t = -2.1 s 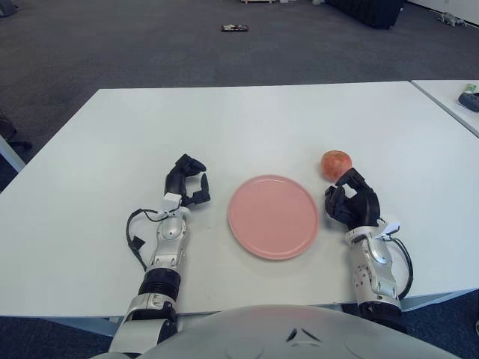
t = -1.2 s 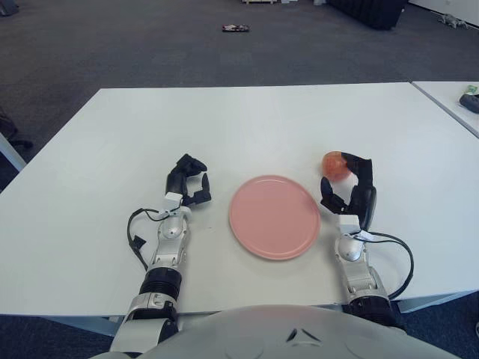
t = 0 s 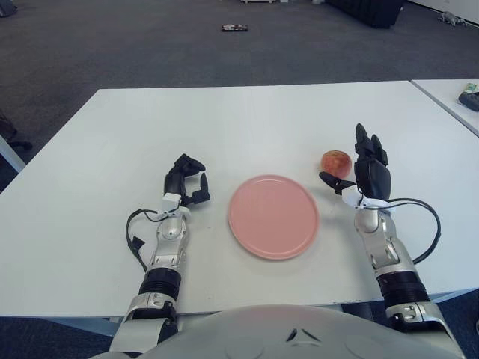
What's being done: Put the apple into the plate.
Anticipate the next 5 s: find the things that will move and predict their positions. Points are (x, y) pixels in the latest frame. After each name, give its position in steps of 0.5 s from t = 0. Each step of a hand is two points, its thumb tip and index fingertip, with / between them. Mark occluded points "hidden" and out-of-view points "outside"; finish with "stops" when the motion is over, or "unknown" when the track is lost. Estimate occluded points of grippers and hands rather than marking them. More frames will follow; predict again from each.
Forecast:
red apple: (336, 165) (336, 165) (336, 165) (336, 164) (337, 158) (337, 156) (337, 156) (337, 156) (339, 153) (343, 153) (344, 153)
right robot hand: (320, 174)/(359, 124) (321, 165)/(355, 114) (322, 171)/(341, 125) (320, 167)/(328, 132) (321, 169)/(326, 142) (320, 167)/(326, 143) (321, 168)/(326, 144) (322, 168)/(326, 145) (322, 162)/(332, 142) (323, 162)/(334, 140) (325, 162)/(336, 139)

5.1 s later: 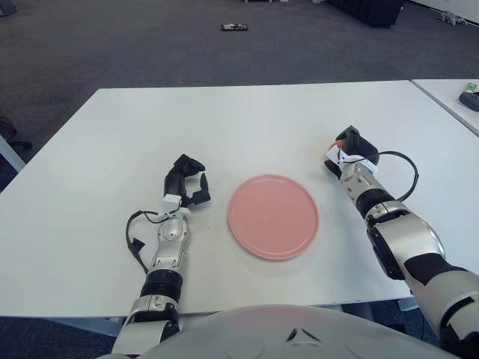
red apple: (344, 153) (341, 152) (333, 145) (326, 145) (314, 156) (303, 167) (296, 178) (289, 189) (283, 198) (278, 195) (273, 192)
right robot hand: (325, 162)/(336, 139) (323, 159)/(335, 136) (316, 153)/(328, 128) (311, 157)/(319, 129) (303, 172)/(301, 141) (296, 187)/(285, 153) (292, 199)/(277, 166) (288, 212)/(269, 179) (284, 222)/(261, 188) (281, 225)/(254, 180) (278, 228)/(248, 172)

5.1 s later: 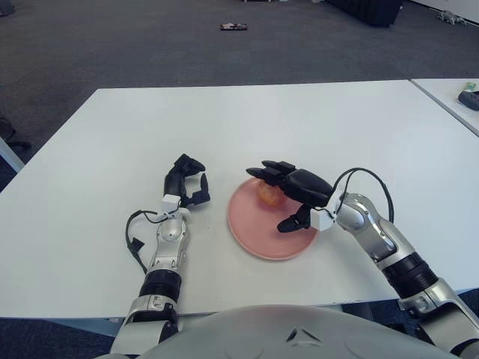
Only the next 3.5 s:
right robot hand: (278, 228)/(246, 171) (279, 219)/(255, 157) (290, 189)/(284, 132) (305, 173)/(309, 131) (321, 174)/(324, 149) (337, 175)/(338, 166) (336, 179)/(334, 175) (331, 182)/(327, 179)

